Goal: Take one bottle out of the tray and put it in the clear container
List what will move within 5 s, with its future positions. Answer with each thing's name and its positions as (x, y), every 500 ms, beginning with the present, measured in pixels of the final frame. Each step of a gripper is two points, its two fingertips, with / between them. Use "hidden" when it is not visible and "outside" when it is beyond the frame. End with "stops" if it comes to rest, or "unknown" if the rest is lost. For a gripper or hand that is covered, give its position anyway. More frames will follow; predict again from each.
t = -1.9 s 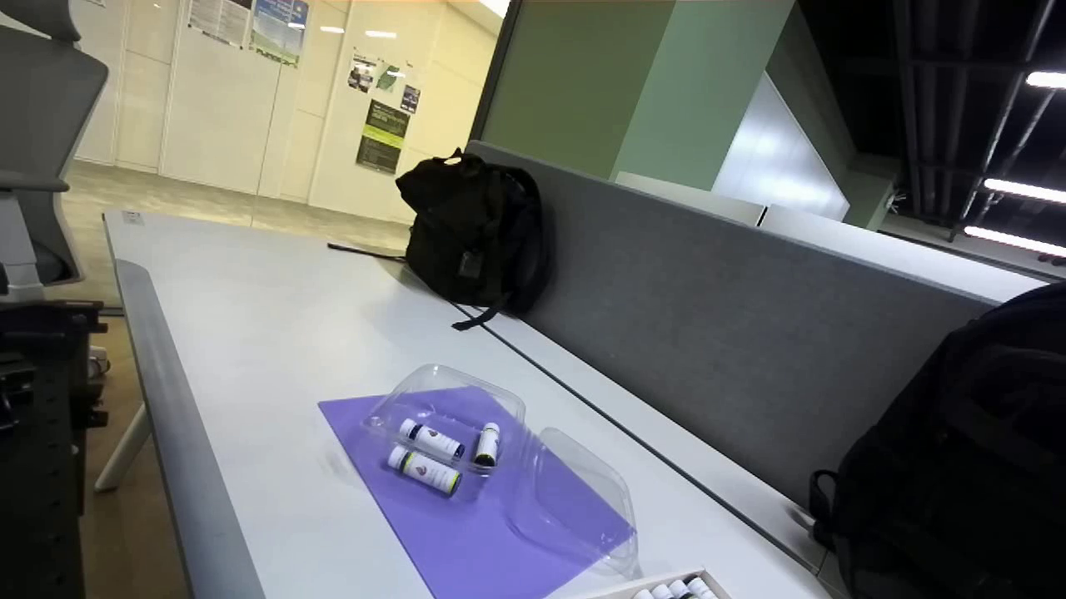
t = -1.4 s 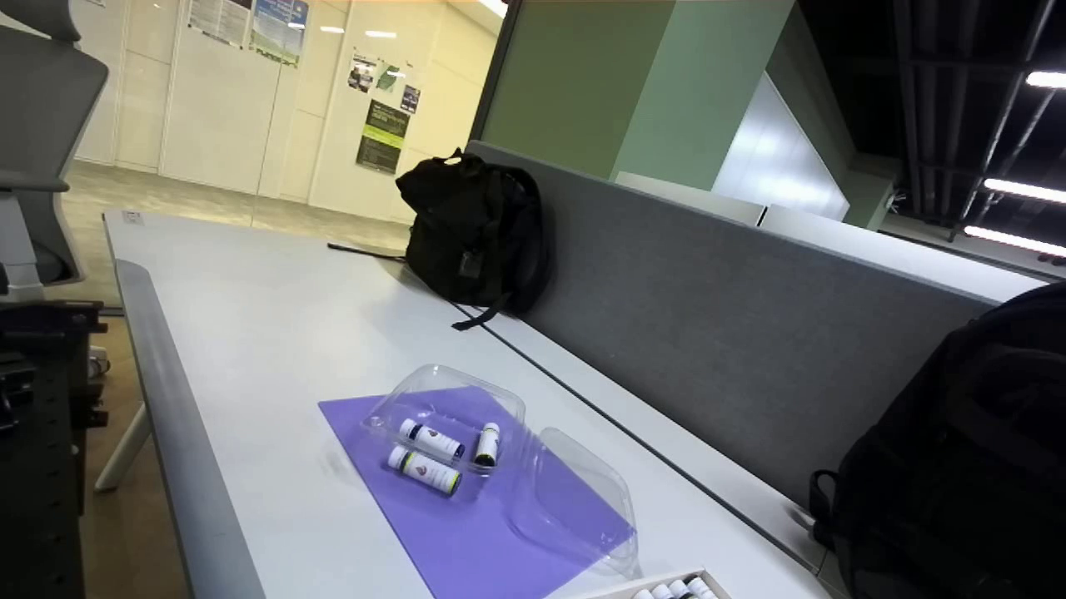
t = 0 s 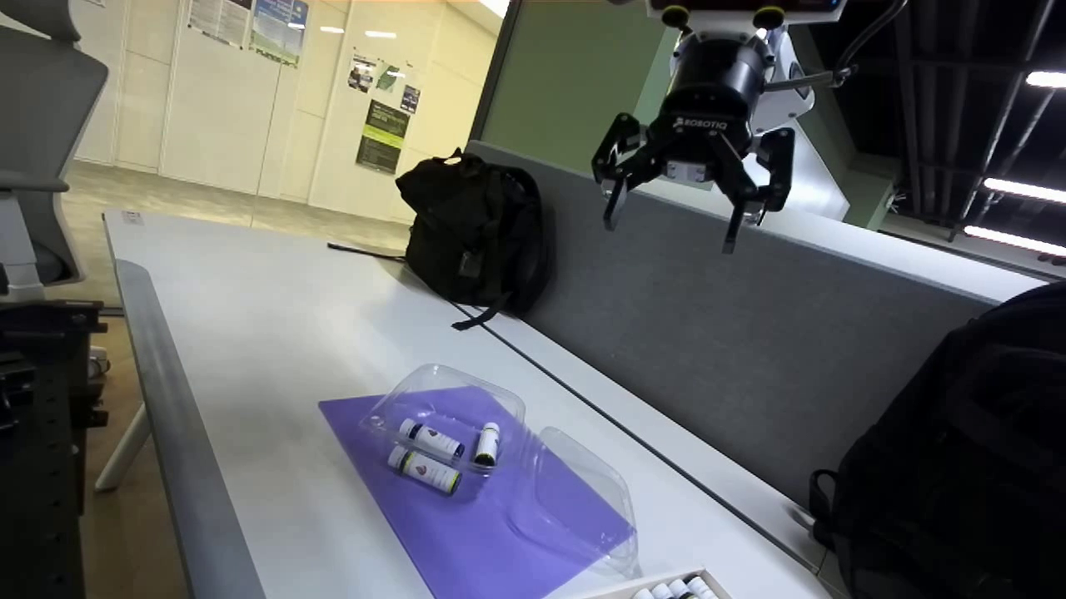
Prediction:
gripper: (724, 250)/(615, 229) (726, 267)/(617, 248) (784, 376)/(670, 371) (798, 544)/(684, 543) (801, 554)/(689, 551) outside outside outside outside outside outside

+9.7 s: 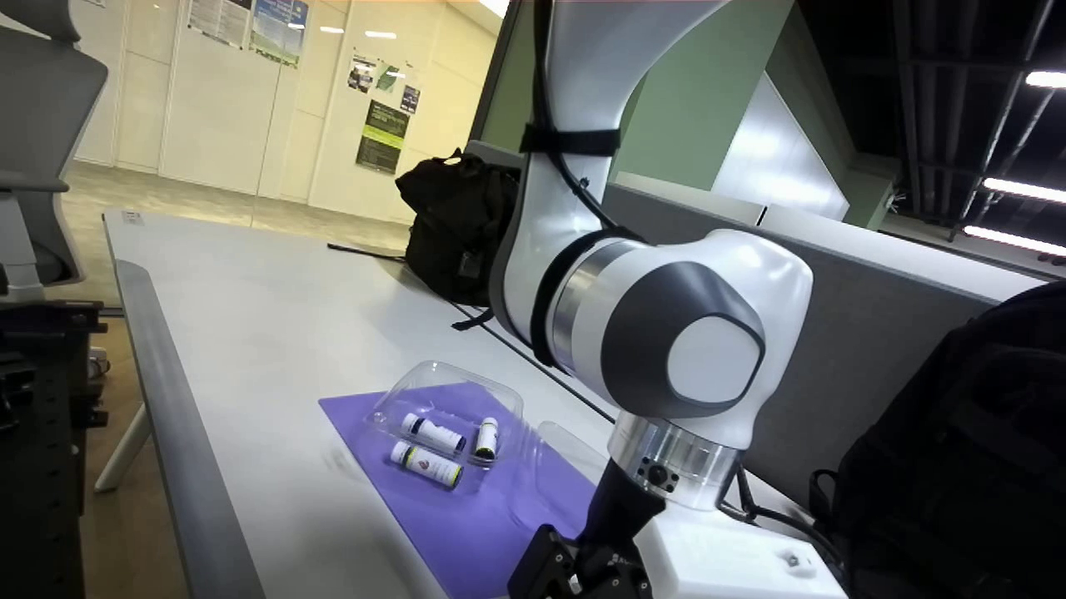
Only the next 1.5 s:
gripper: outside outside outside (616, 478)/(595, 477)

